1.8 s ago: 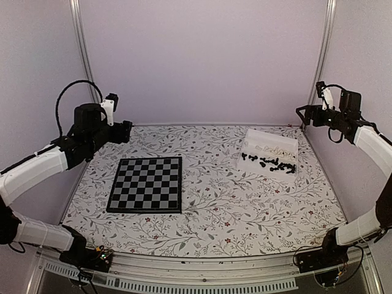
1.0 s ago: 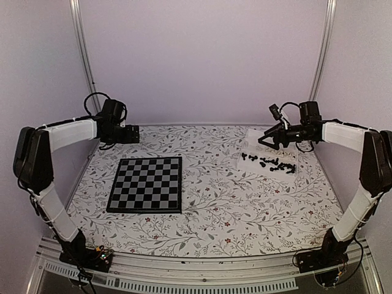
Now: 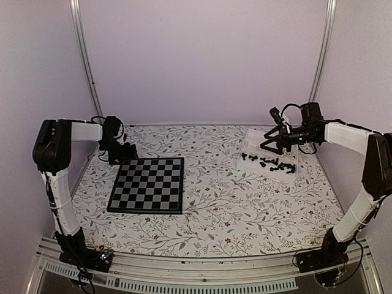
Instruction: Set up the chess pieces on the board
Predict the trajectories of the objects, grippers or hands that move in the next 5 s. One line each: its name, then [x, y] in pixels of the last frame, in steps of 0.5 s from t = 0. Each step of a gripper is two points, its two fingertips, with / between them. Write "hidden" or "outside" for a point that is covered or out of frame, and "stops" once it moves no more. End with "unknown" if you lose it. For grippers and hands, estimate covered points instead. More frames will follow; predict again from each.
black and grey chessboard: [149, 185] [180, 204] [188, 207] [194, 205] [202, 201] [206, 197] stops
robot's left gripper: [122, 163]/[138, 159] [170, 168]/[185, 169] [160, 161]/[171, 162] [141, 213]/[141, 213] [153, 194]/[153, 194] [163, 142]/[168, 143] [181, 140]/[193, 144] [184, 135]/[196, 140] stops
robot's right gripper: [261, 146]/[265, 137] [261, 148]/[265, 139] [261, 149]/[264, 141] [261, 151]/[264, 142] [261, 151]/[264, 143] [264, 147]/[269, 140] [274, 152]/[280, 148] [276, 160]/[281, 157] [275, 157]/[279, 155] [274, 158]/[278, 156] [274, 160]/[278, 158]

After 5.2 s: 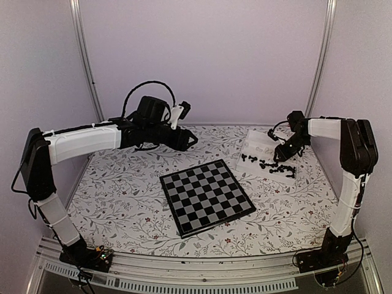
black chess piece: [276, 164] [276, 164] [275, 164] [275, 164] [270, 162] [252, 172] [232, 197] [229, 207] stops
robot's right gripper: [274, 160]/[279, 158] [275, 160]/[279, 158] [274, 163]/[277, 161] [273, 163]/[275, 162] [276, 154]/[277, 153] [249, 173]/[249, 171] [230, 200]/[230, 198] [229, 208]/[229, 206] [229, 212]/[229, 205] [237, 190]/[239, 178] [289, 167]/[290, 165]

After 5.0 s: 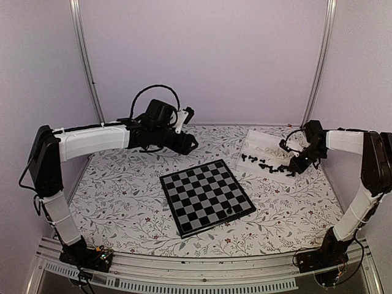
white tray of chess pieces: [269, 157] [272, 160] [281, 173] [282, 175] stops
black chess piece: [273, 171] [274, 173] [274, 181] [274, 184] [274, 185] [275, 185] [275, 184] [269, 175] [262, 167] [255, 167] [252, 168]
black chess piece: [262, 166] [264, 168] [268, 176] stops
robot's left gripper: [185, 140]/[197, 146] [185, 142]/[198, 148] [185, 143]/[198, 148] [186, 143]/[198, 149] [186, 143]/[198, 149] [186, 144]/[198, 149] [187, 144]/[199, 149] [190, 146]/[201, 151] [226, 147]/[232, 148] [245, 163]/[250, 163] [249, 163]/[253, 162]
robot's right gripper: [289, 169]/[290, 168] [292, 182]/[293, 181] [281, 202]/[282, 201] [276, 183]/[278, 180] [275, 183]/[278, 180] [275, 184]/[278, 180] [275, 185]/[278, 182] [274, 184]/[277, 182] [262, 168]/[263, 165] [256, 172]/[256, 169] [254, 174]/[254, 171]

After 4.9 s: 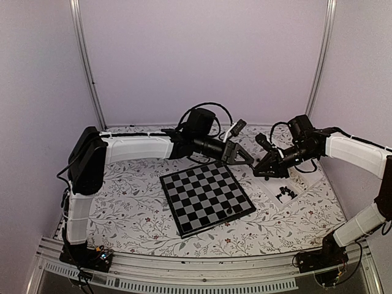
black chess piece: [252, 168] [251, 175] [246, 193] [245, 203] [248, 202] [247, 201] [243, 186] [237, 180] [235, 184] [232, 186] [230, 176]
robot's left gripper: [249, 162]/[253, 162] [249, 167]/[252, 167] [236, 166]/[239, 167] [210, 173]/[214, 175] [204, 172]/[212, 177] [203, 172]/[211, 177] [207, 172]/[215, 177] [220, 175]/[225, 180] [224, 182]/[228, 186] [227, 186]/[229, 188] [226, 178]/[227, 178]
robot's right gripper: [255, 174]/[254, 171] [254, 175]/[254, 171] [260, 173]/[260, 165] [260, 185]/[260, 177] [250, 202]/[251, 193] [248, 201]/[250, 196] [249, 194]/[249, 192] [241, 187]/[241, 185] [238, 193]/[238, 190] [236, 193]/[236, 190] [240, 179]/[240, 170]

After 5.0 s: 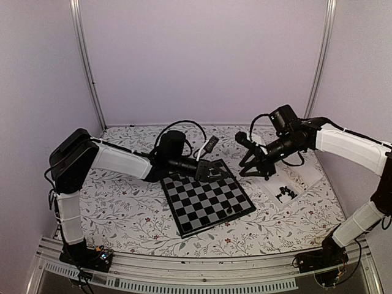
black chess piece: [230, 176] [228, 142] [230, 142] [228, 145] [218, 174] [214, 209] [218, 211] [221, 212] stops
robot's left gripper: [226, 176]/[227, 176] [224, 145]/[224, 144] [227, 143]/[227, 142] [222, 145]/[224, 142] [176, 121]/[184, 119] [160, 122]/[169, 121] [159, 122]/[168, 120] [160, 123]/[169, 121] [160, 123]/[169, 121] [161, 123]/[169, 121] [169, 127]/[177, 126]
robot's right gripper: [241, 174]/[241, 165] [238, 143]/[237, 138] [231, 144]/[230, 140] [230, 140]/[230, 139] [218, 178]/[218, 175] [216, 210]/[215, 208] [221, 214]/[221, 212] [222, 213]/[222, 210] [222, 214]/[222, 209] [222, 213]/[220, 203] [268, 163]/[271, 158]

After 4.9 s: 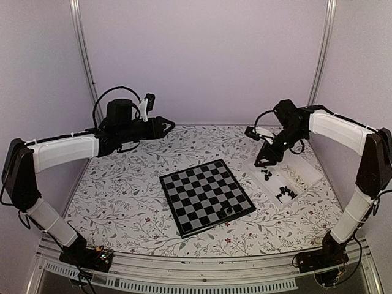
black chess piece: [267, 178] [267, 178] [267, 178] [267, 178] [267, 178] [269, 178] [270, 179] [270, 179] [270, 179] [263, 169] [243, 159]
robot's left gripper: [166, 126]/[175, 125] [175, 131]/[183, 131] [176, 132]/[184, 132] [177, 134]/[185, 133] [178, 135]/[186, 134] [178, 135]/[186, 135] [178, 135]/[186, 135] [178, 135]/[186, 135] [178, 134]/[186, 134] [192, 134]/[199, 133] [224, 154]/[228, 151]
robot's right gripper: [255, 166]/[257, 159] [272, 172]/[276, 168] [268, 176]/[273, 173] [263, 179]/[268, 175] [266, 179]/[271, 175] [268, 180]/[271, 177] [268, 178]/[273, 175] [268, 183]/[272, 180] [269, 180]/[272, 178] [266, 163]/[268, 161] [241, 165]/[242, 161]

